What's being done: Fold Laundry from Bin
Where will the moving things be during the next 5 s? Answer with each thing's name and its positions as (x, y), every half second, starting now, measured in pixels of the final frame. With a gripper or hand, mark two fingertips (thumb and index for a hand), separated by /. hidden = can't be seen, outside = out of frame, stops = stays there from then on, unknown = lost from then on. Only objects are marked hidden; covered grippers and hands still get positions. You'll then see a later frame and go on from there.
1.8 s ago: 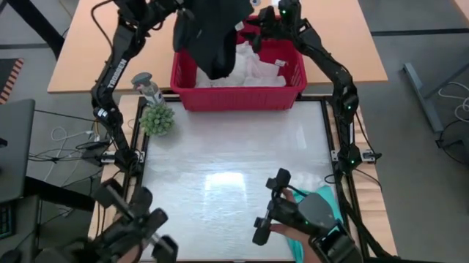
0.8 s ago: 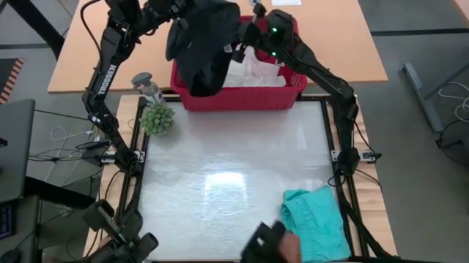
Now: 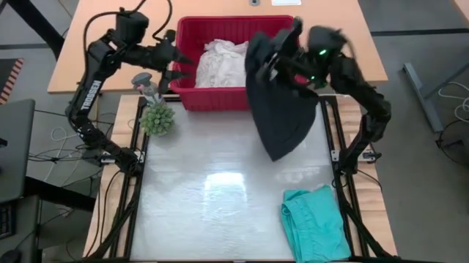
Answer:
black shorts: (280, 99) (265, 120) (250, 141) (243, 147) (241, 143) (224, 120) (221, 119) (223, 123) (234, 127) (260, 149) (265, 156)
robot's left gripper: (195, 64)/(194, 74) (216, 77)/(212, 87) (233, 93)/(226, 106) (237, 116)/(230, 122) (232, 103)/(232, 103) (221, 79)/(221, 79) (216, 74)/(216, 74) (216, 74)/(216, 74) (211, 79)/(210, 85) (213, 87)/(210, 95) (242, 97)/(240, 103)
robot's right gripper: (251, 42)/(251, 41) (234, 89)/(235, 88) (229, 99)/(229, 99) (227, 110)/(227, 109) (243, 106)/(244, 98) (267, 108)/(269, 98) (250, 132)/(252, 123) (247, 139)/(248, 134) (271, 144)/(272, 143) (292, 169)/(292, 168) (296, 188)/(296, 188)

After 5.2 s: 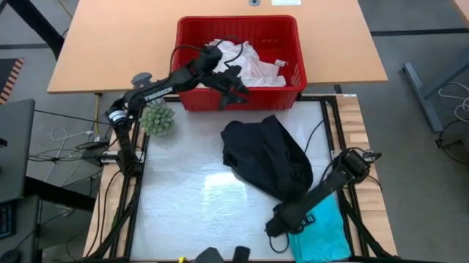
black shorts: (267, 159) (270, 164) (270, 165) (256, 167) (240, 155) (240, 159) (240, 165) (240, 171) (237, 172) (229, 164) (214, 142)
hand on the left: outside outside outside outside outside (215, 257)/(198, 256) (218, 258)/(205, 257) (221, 260)/(212, 258) (212, 261)/(205, 260) outside outside
robot's left gripper: (252, 94)/(250, 101) (266, 115)/(263, 122) (254, 140)/(252, 146) (223, 156)/(224, 159) (218, 140)/(217, 141) (238, 121)/(234, 126) (249, 120)/(244, 127) (252, 136)/(245, 142) (239, 135)/(238, 136) (224, 120)/(224, 120) (195, 96)/(195, 96)
robot's right gripper: (299, 194)/(299, 194) (302, 204)/(302, 204) (299, 207)/(299, 207) (292, 199)/(291, 198) (280, 181)/(280, 180) (275, 191)/(274, 190) (270, 202)/(270, 201) (268, 210)/(267, 209) (269, 211)/(268, 210) (268, 199)/(268, 198) (259, 165)/(260, 165)

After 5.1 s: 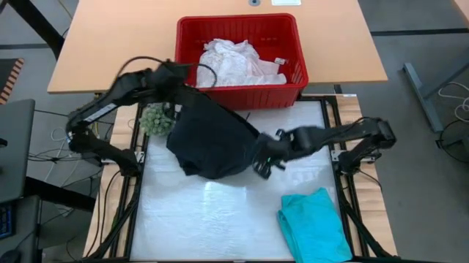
black shorts: (211, 137) (221, 116) (232, 97) (231, 97) (231, 97) (230, 117) (229, 167) (229, 171) (230, 175) (229, 181) (229, 185)
robot's left gripper: (190, 91)/(190, 91) (172, 77)/(172, 77) (171, 52)/(171, 52) (175, 120)/(175, 120) (182, 85)/(183, 86) (179, 104)/(179, 104) (179, 169)/(179, 170) (172, 187)/(169, 194) (179, 166)/(177, 174) (191, 158)/(190, 166) (191, 175)/(190, 183)
robot's right gripper: (260, 156)/(261, 156) (286, 113)/(286, 113) (291, 82)/(292, 82) (283, 120)/(283, 119) (286, 87)/(286, 87) (283, 112)/(284, 111) (279, 182)/(278, 180) (270, 204)/(269, 196) (282, 232)/(280, 222) (283, 246)/(283, 237) (282, 244)/(281, 235)

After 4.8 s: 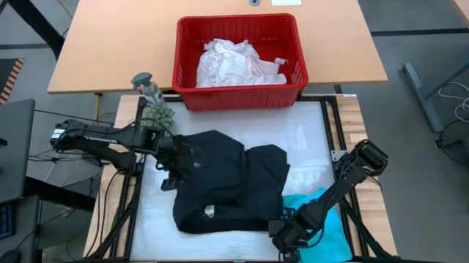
black shorts: (229, 185) (229, 185) (227, 184) (226, 183) (227, 179) (228, 174) (230, 169) (231, 165) (229, 167) (226, 171) (225, 172)
robot's left gripper: (191, 175)/(189, 183) (186, 184)/(186, 192) (191, 207)/(189, 217) (195, 213)/(195, 222) (190, 209)/(190, 210) (187, 188)/(187, 188) (190, 154)/(190, 154) (194, 130)/(194, 130) (192, 134)/(192, 134) (183, 154)/(183, 154) (186, 150)/(186, 150)
robot's right gripper: (283, 246)/(283, 237) (278, 240)/(278, 231) (276, 233)/(278, 225) (274, 231)/(276, 223) (274, 234)/(275, 225) (272, 217)/(277, 210) (266, 222)/(270, 216) (247, 224)/(248, 215) (244, 192)/(246, 185) (241, 197)/(243, 190) (228, 240)/(225, 229)

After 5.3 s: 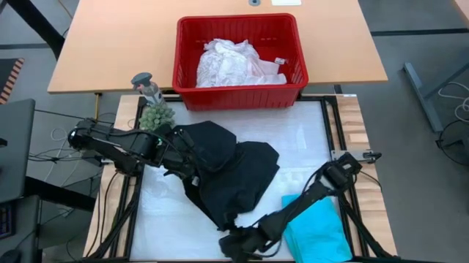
black shorts: (225, 172) (225, 172) (225, 172) (225, 172) (225, 172) (226, 171) (226, 171) (224, 150) (225, 118) (240, 100) (238, 113)
robot's left gripper: (186, 148)/(186, 148) (185, 148)/(185, 148) (185, 148)/(185, 148) (185, 148)/(185, 148) (185, 148)/(185, 148) (184, 151)/(184, 151) (175, 170)/(175, 170) (182, 144)/(182, 144) (172, 89)/(172, 89) (164, 68)/(164, 68) (171, 58)/(171, 58)
robot's right gripper: (221, 242)/(217, 228) (224, 239)/(221, 226) (227, 231)/(225, 218) (226, 231)/(222, 219) (227, 232)/(223, 220) (231, 228)/(231, 227) (260, 197)/(261, 196) (262, 145)/(263, 145) (286, 85)/(287, 84) (310, 74)/(311, 73) (319, 59)/(320, 59)

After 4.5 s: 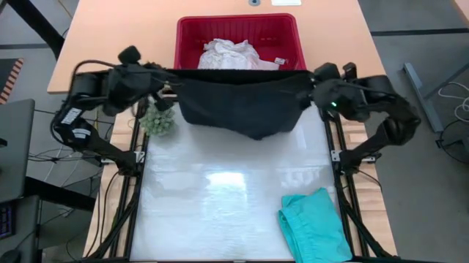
black shorts: (240, 100) (238, 113) (235, 125) (236, 150) (238, 183) (230, 198) (225, 203) stops
robot's left gripper: (164, 68)/(164, 68) (171, 58)/(171, 58) (172, 80)/(172, 80) (175, 170)/(175, 170) (171, 206)/(171, 206) (160, 234)/(160, 234) (167, 231)/(166, 233) (179, 232)/(175, 241) (190, 193)/(190, 193) (184, 183)/(184, 183) (169, 175)/(169, 175)
robot's right gripper: (310, 74)/(311, 73) (319, 59)/(320, 59) (301, 77)/(302, 77) (272, 183)/(272, 182) (264, 238)/(263, 231) (269, 251)/(268, 244) (250, 229)/(250, 226) (247, 232)/(247, 232) (245, 210)/(245, 210) (248, 189)/(248, 189) (252, 179)/(252, 179)

